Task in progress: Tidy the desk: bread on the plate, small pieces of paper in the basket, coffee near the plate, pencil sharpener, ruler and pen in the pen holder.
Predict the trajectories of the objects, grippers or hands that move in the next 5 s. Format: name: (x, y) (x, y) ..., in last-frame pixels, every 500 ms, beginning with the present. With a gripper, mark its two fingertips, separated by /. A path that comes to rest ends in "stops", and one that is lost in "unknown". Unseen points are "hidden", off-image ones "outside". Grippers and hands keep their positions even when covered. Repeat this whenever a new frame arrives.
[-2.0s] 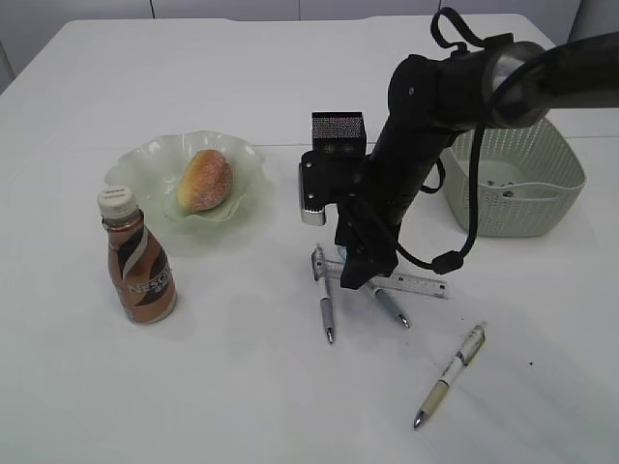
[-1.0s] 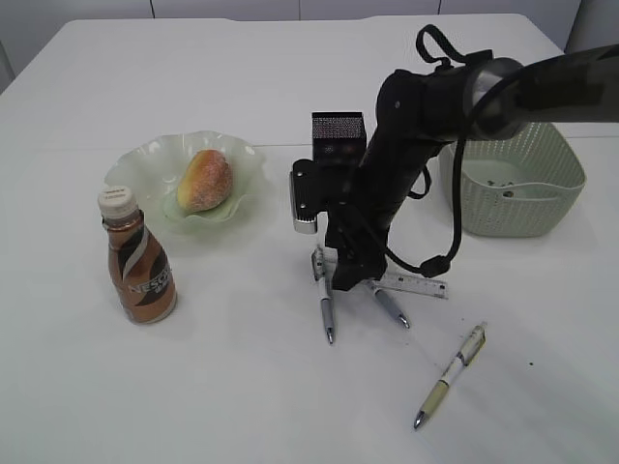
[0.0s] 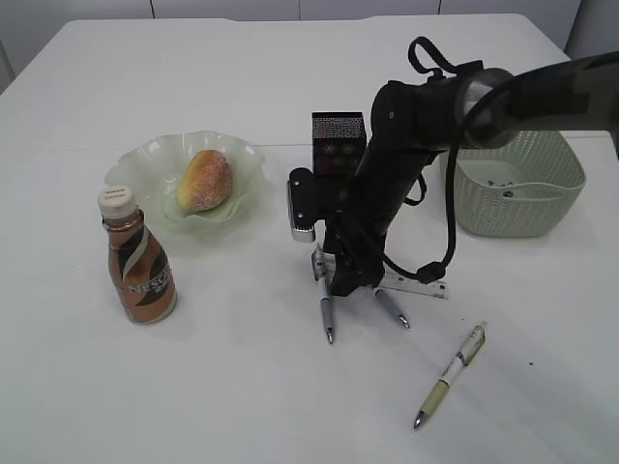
clear plastic ruler: (382, 278) (382, 278) (382, 278) (382, 278) (382, 278) (381, 274) (378, 266) (371, 245) (374, 213) (369, 174) (352, 86)
robot's right gripper: (339, 289)/(332, 253) (342, 292)/(334, 255) (341, 291)/(334, 255) (343, 294)/(335, 258) (342, 288)/(337, 266) (342, 287)/(338, 267) (339, 278)/(337, 259) (328, 243)/(336, 228) (336, 192)/(357, 186) (344, 154)/(366, 150) (333, 42)/(357, 38)

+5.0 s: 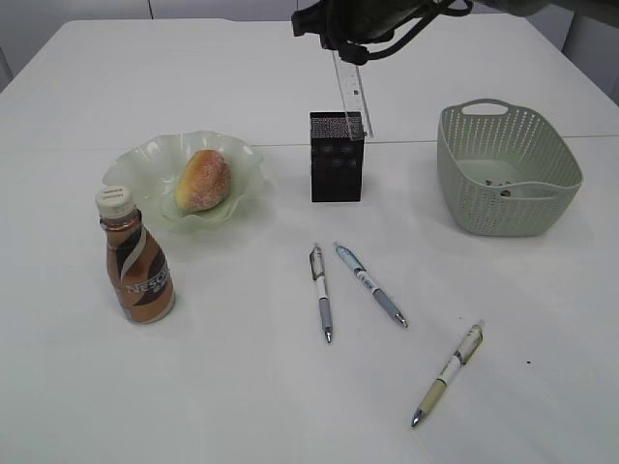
clear plastic ruler: (350, 78) (324, 43) (324, 50) (325, 70) (325, 88) (327, 98) (329, 108) (330, 122) (331, 135) (332, 142) (332, 142)
robot's right gripper: (332, 35)/(355, 32) outside (312, 1)/outside (314, 37)/(333, 30) (316, 61)/(335, 54) (320, 71)/(339, 64) (323, 76)/(343, 72) (337, 94)/(366, 93) (354, 67)/(386, 66) (388, 127)/(426, 123) (348, 156)/(387, 160)

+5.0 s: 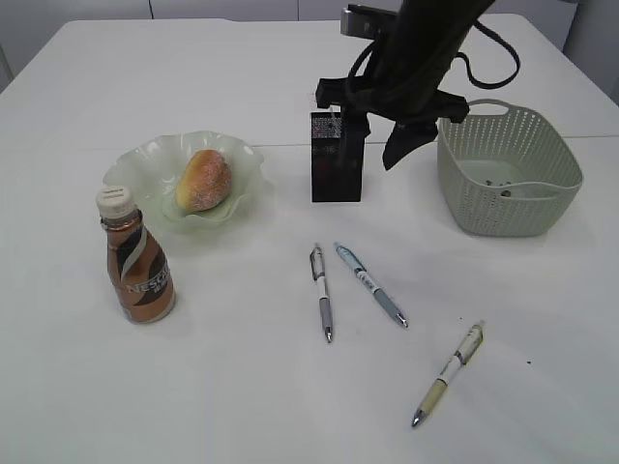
robot's right gripper: (349, 159)/(387, 162) (394, 153)/(441, 161) (446, 225)/(500, 235) (450, 229)/(502, 247) (417, 311)/(458, 325) (456, 307)/(496, 314) (451, 294)/(489, 305) (463, 302)/(499, 310) (500, 318)/(529, 323) (445, 321)/(470, 332) (450, 324)/(476, 334)

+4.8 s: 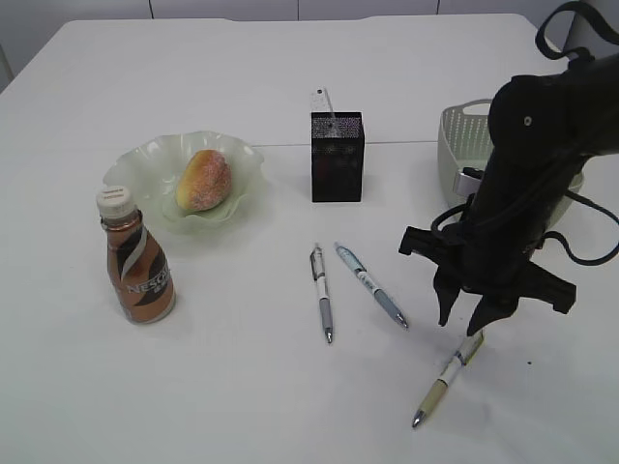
robot's right gripper: (444, 320)/(469, 330) (463, 327)/(489, 338) (463, 345)/(488, 356) (463, 340)/(488, 351) (459, 335)/(484, 346) (453, 328)/(478, 340) (448, 333)/(477, 346) (449, 342)/(478, 355) (445, 353)/(473, 367) (451, 355)/(467, 363) (452, 358)/(463, 361)

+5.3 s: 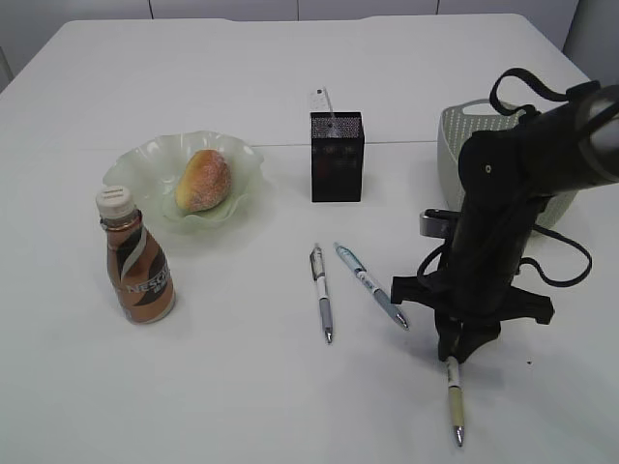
beige and white pen: (454, 382) (446, 348) (450, 298) (451, 223) (448, 151) (426, 90) (390, 32) (347, 36) (340, 54) (341, 72) (341, 89)
robot's right gripper: (445, 356)/(455, 358) (430, 326)/(439, 325) (431, 283)/(440, 281) (439, 181)/(448, 180) (437, 125)/(447, 123) (422, 67)/(431, 66) (390, 7)/(399, 5) (345, 23)/(353, 21) (327, 22)/(334, 19) (337, 56)/(344, 54) (339, 72)/(346, 70)

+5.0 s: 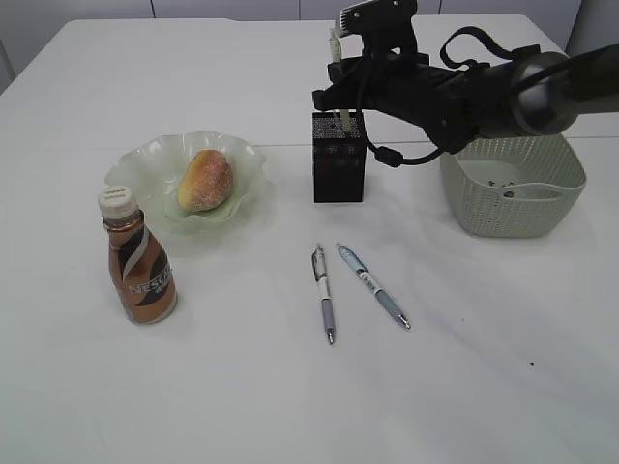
beige and white pen: (341, 89) (339, 108) (336, 112) (323, 146) stops
robot's right gripper: (339, 72)/(346, 70) (338, 92)/(344, 90) (330, 85)/(348, 79) (336, 94)/(361, 88) (370, 107)/(398, 107) (397, 160)/(429, 158) (376, 181)/(407, 178) (353, 204)/(382, 196) (361, 265)/(388, 255) (367, 288)/(392, 277) (354, 271)/(379, 260)

